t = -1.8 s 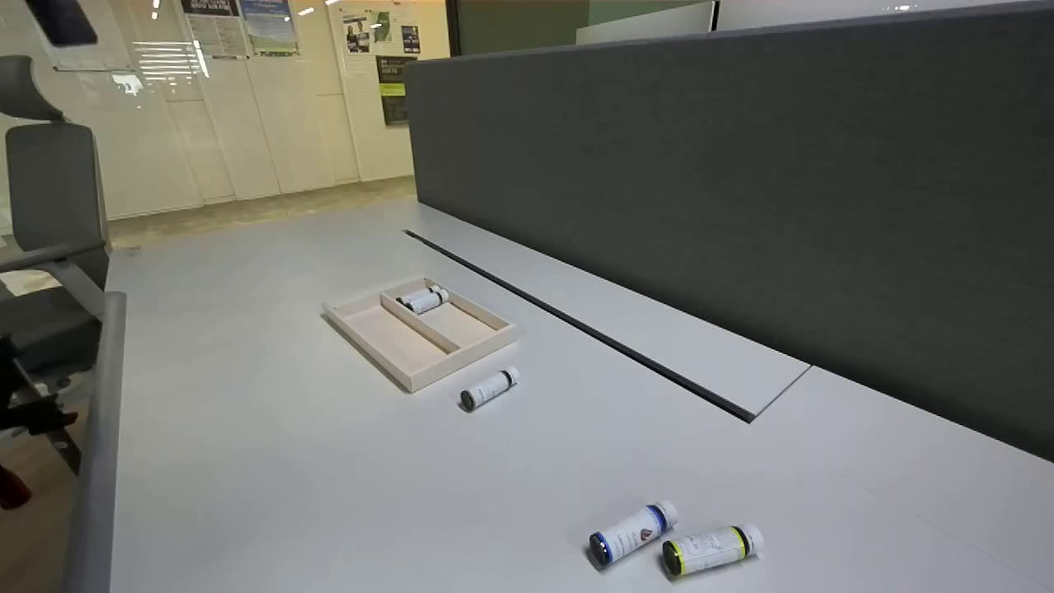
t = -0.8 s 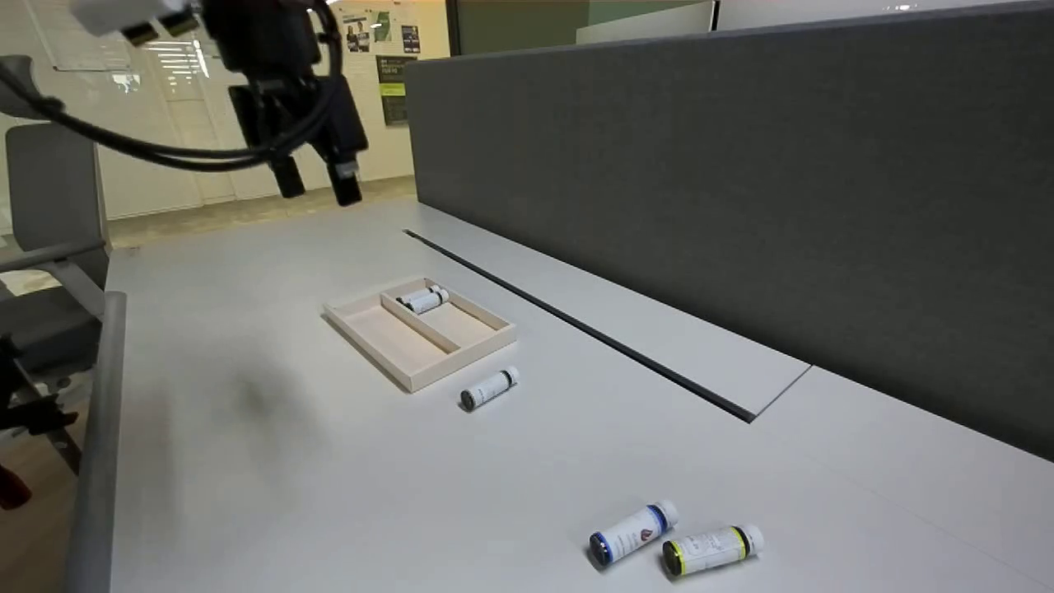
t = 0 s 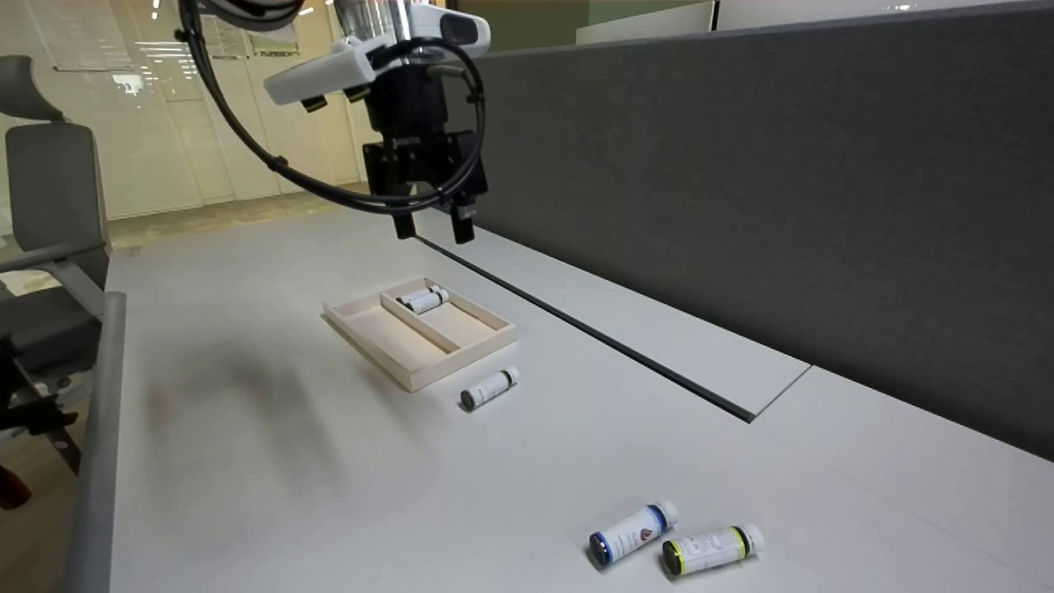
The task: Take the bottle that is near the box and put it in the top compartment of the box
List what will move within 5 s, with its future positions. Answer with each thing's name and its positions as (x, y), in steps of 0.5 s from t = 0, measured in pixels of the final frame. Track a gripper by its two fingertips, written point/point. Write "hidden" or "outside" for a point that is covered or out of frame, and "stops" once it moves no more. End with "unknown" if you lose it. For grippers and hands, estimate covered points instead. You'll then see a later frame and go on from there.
small white bottle with black bands: (489, 389) (489, 389) (489, 389) (489, 388) (488, 387) (488, 386) (490, 368) (514, 294) (484, 277) (467, 289) (455, 301)
gripper: (466, 240)/(411, 237) (517, 259)/(465, 248) (532, 325)/(484, 306) (525, 360)/(480, 336) (521, 385)/(479, 357) (513, 392)/(490, 374) (511, 373)/(500, 364) (537, 296)/(525, 290) (502, 276)/(490, 271) (482, 288)/(471, 283) (473, 300)/(463, 295)

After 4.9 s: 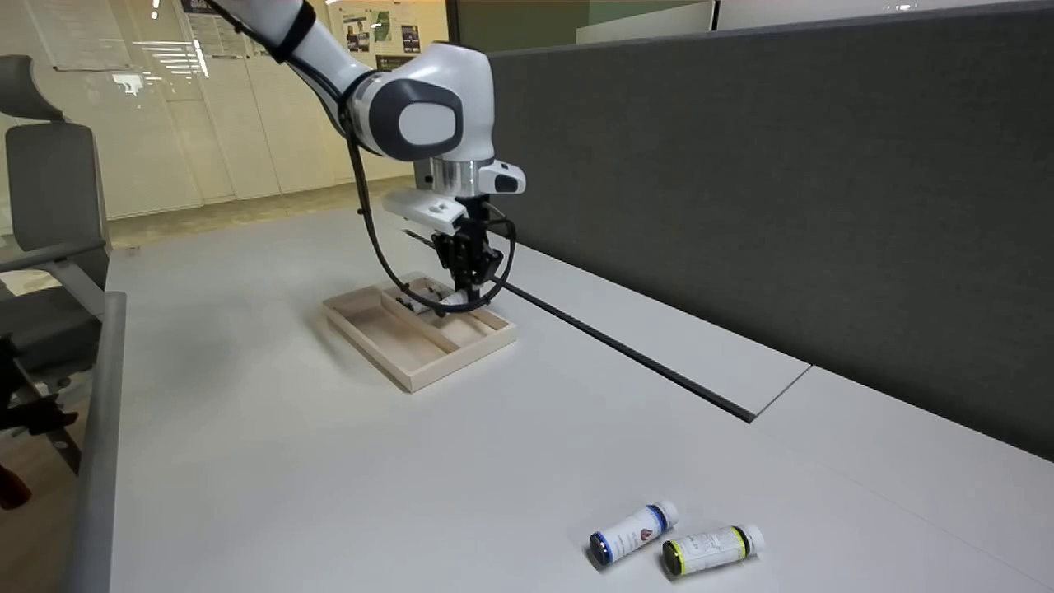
gripper: (474, 300)/(463, 295) (470, 298)/(460, 293) (468, 294)/(458, 289) (467, 289)/(457, 285) (465, 290)/(454, 285) (464, 297)/(454, 292) (462, 300)/(452, 295) (471, 301)/(445, 289) (473, 305)/(461, 299) (460, 312)/(459, 311) (450, 315)/(450, 315)

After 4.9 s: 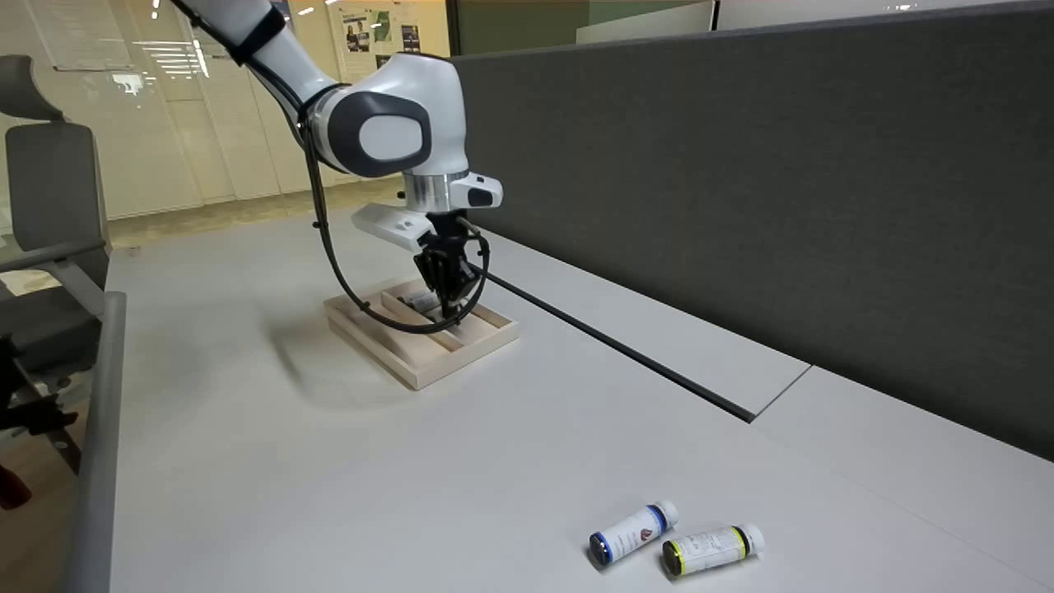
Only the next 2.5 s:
gripper: (451, 317)/(451, 317) (449, 309)/(448, 308) (448, 309)/(447, 309) (441, 307)/(441, 307) (437, 296)/(437, 296) (447, 283)/(446, 283)

